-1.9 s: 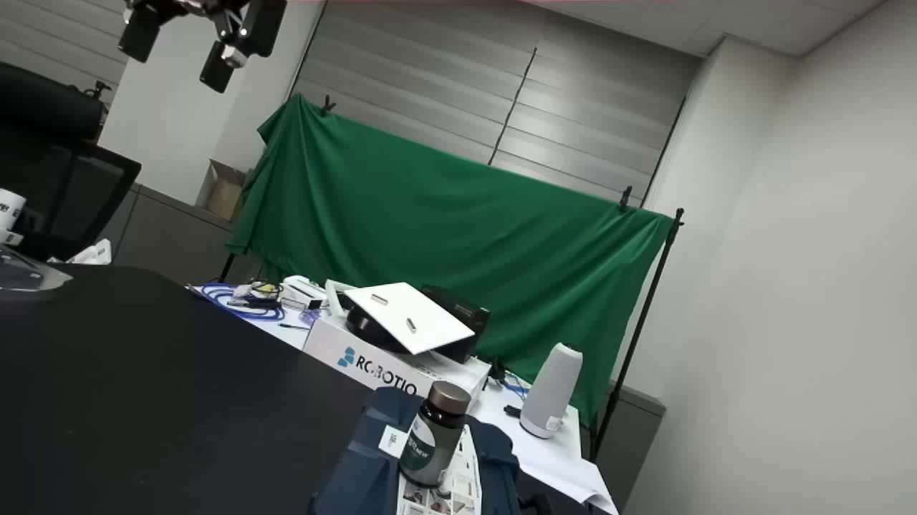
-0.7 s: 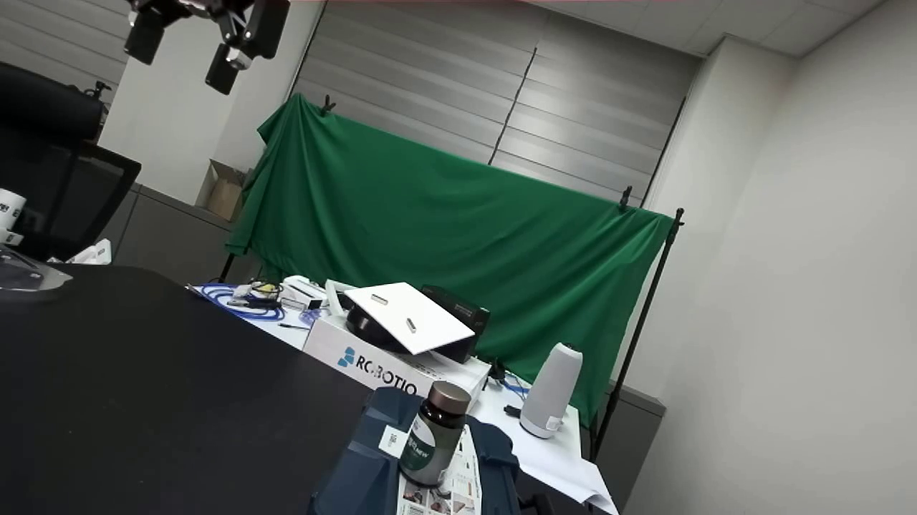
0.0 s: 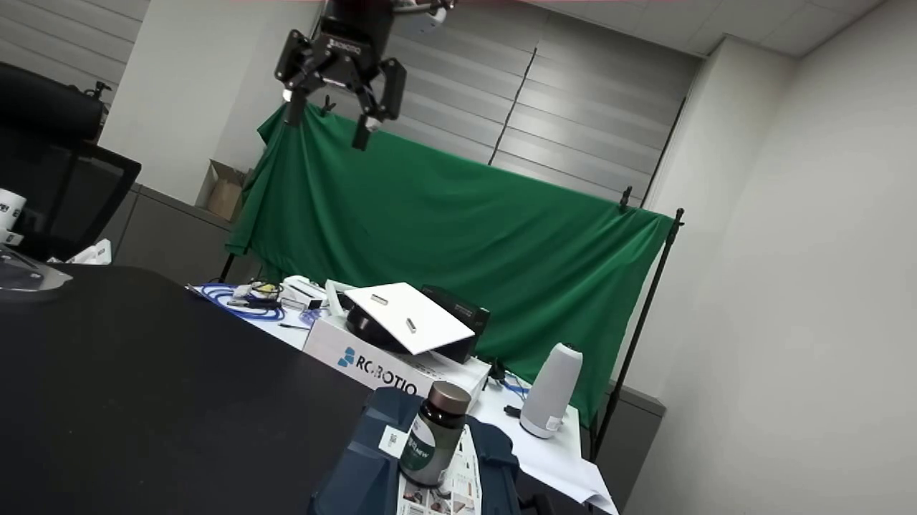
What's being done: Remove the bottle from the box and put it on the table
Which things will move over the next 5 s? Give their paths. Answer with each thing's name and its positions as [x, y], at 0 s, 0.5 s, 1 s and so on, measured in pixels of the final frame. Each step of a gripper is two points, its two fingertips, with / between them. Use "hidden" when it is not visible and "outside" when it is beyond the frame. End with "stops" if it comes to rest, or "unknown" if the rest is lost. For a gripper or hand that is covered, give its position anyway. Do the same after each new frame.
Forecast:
brown bottle with green label: [434, 435] [434, 435] [434, 435] [434, 435] [434, 435] [434, 435] [434, 435] [434, 435] [430, 429] [412, 405] [356, 333]
gripper: [358, 149]/[297, 128] [455, 211]/[399, 195] [490, 275]/[444, 256] [488, 319]/[455, 300] [480, 367]/[455, 350] [470, 394]/[449, 374] [466, 396]/[447, 375] [462, 407]/[443, 384] [462, 413]/[450, 396] [448, 394]/[431, 379] [439, 286]/[417, 278]

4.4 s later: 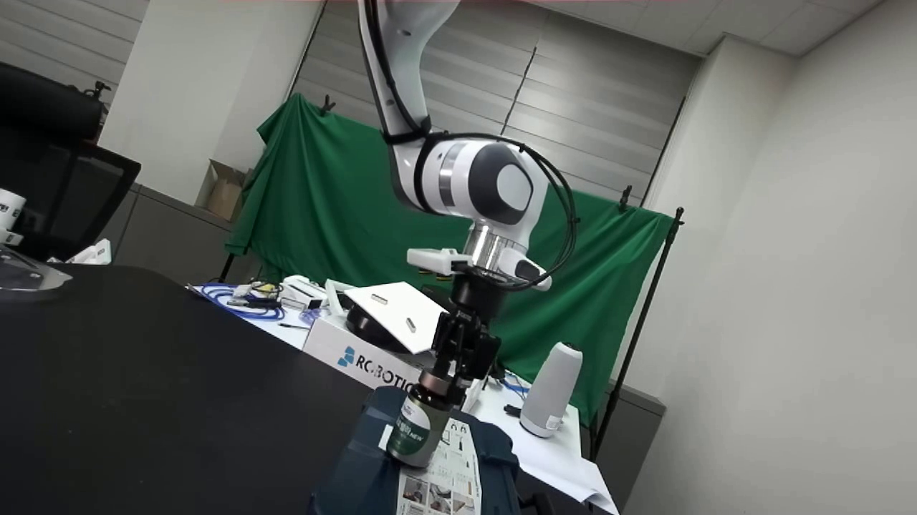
brown bottle with green label: [423, 419] [367, 347] [311, 275] [258, 211] [232, 257] [207, 303] [185, 344] [185, 348] [185, 350] [186, 357] [187, 364]
gripper: [453, 404]/[437, 388] [443, 311]/[423, 301] [377, 219]/[354, 212] [284, 195]/[255, 185] [239, 242]/[205, 231] [218, 297]/[181, 286] [221, 323]/[184, 313] [221, 327]/[184, 316] [220, 327]/[183, 316] [220, 328]/[183, 318] [215, 341]/[178, 330]

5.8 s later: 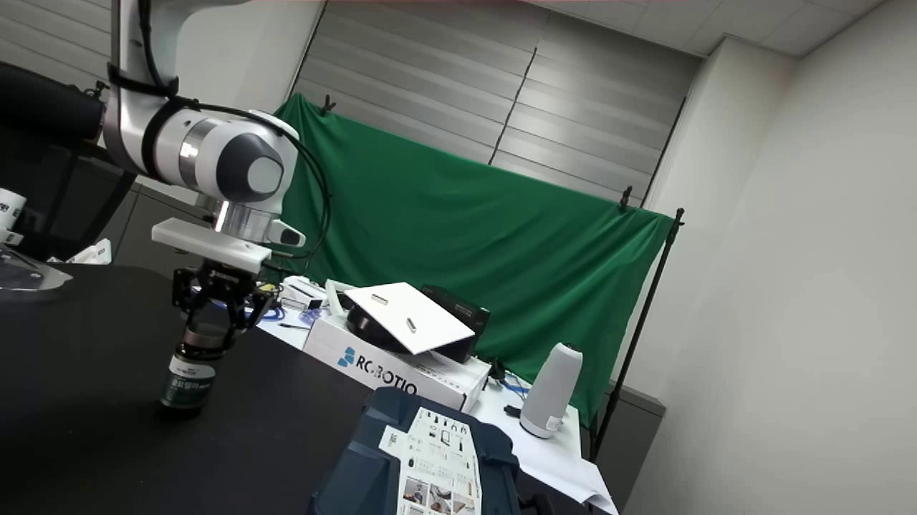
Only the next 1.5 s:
gripper: [227, 346]/[192, 336] [225, 348]/[190, 337] [225, 349]/[187, 338] [242, 323]/[187, 307]

